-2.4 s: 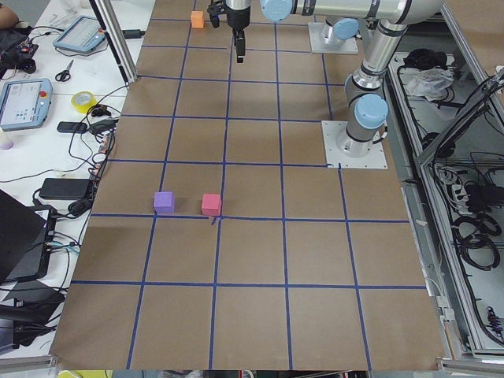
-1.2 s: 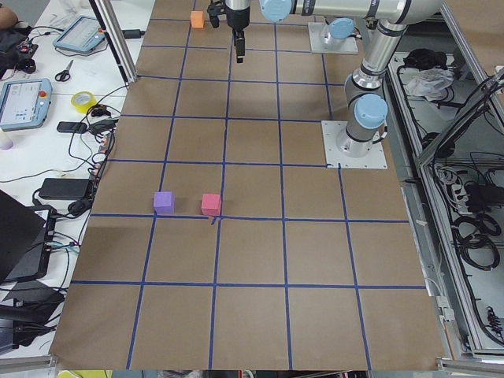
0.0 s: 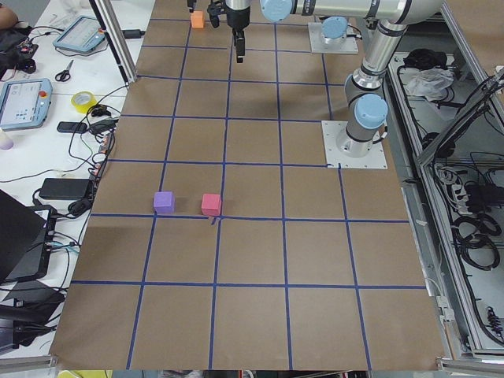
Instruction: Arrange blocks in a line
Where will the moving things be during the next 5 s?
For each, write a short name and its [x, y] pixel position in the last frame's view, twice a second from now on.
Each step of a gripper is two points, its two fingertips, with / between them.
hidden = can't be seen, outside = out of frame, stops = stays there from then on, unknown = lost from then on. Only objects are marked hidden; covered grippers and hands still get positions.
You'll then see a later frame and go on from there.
orange block: [197, 20] [197, 20] [195, 20] [193, 20] [193, 33] [195, 48] [198, 64] [199, 74] [199, 76] stops
robot's right gripper: [193, 13]/[196, 4] [196, 22]/[198, 13] [197, 25]/[199, 18] [193, 24]/[194, 18] [194, 41]/[194, 34] [198, 60]/[199, 53] [201, 74]/[202, 66] [198, 81]/[199, 74] [198, 81]/[198, 74] [198, 82]/[199, 75] [196, 81]/[198, 69]

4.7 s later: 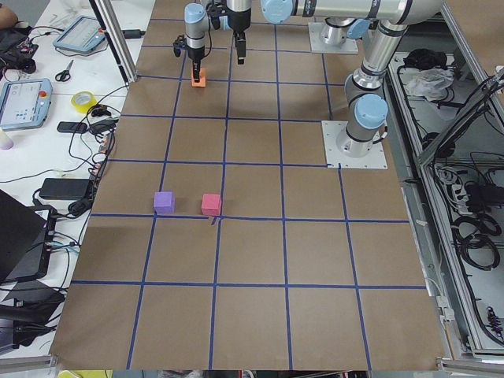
robot's left gripper: [241, 65]/[238, 49] [241, 65]/[238, 50] [239, 70]/[237, 55] [228, 80]/[226, 65] [209, 81]/[209, 66] [198, 78]/[200, 64] [195, 81]/[198, 68] [196, 88]/[199, 75] [197, 88]/[200, 77] [198, 87]/[200, 79] [194, 83]/[196, 76]
robot's right gripper: [198, 83]/[199, 75] [194, 72]/[195, 61] [200, 24]/[201, 13] outside outside outside outside outside stops

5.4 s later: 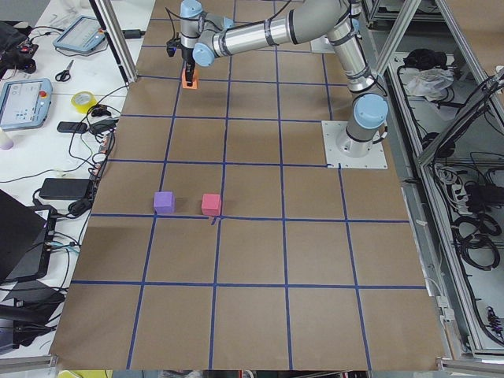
orange block: [190, 79] [185, 110] [180, 140] [183, 169] [185, 188] [186, 193] [187, 198] [188, 201] stops
robot's left gripper: [188, 90]/[190, 83] [181, 118]/[182, 110] [180, 148]/[181, 137] [185, 179]/[186, 167] [183, 200]/[185, 188] [185, 204]/[186, 192] [188, 207]/[190, 195] [188, 208]/[190, 197] stops

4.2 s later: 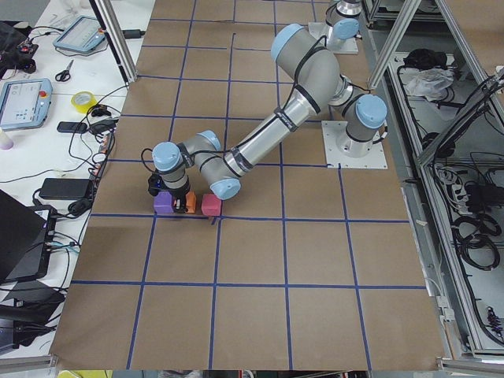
robot's left gripper: [185, 210]/[187, 198] [185, 210]/[187, 198] [185, 210]/[188, 199] [185, 210]/[188, 199] [185, 211]/[187, 199] [184, 212]/[188, 192] [182, 196]/[187, 175] [200, 148]/[205, 127] [223, 101]/[226, 81] [235, 72]/[237, 55] [230, 64]/[232, 49]

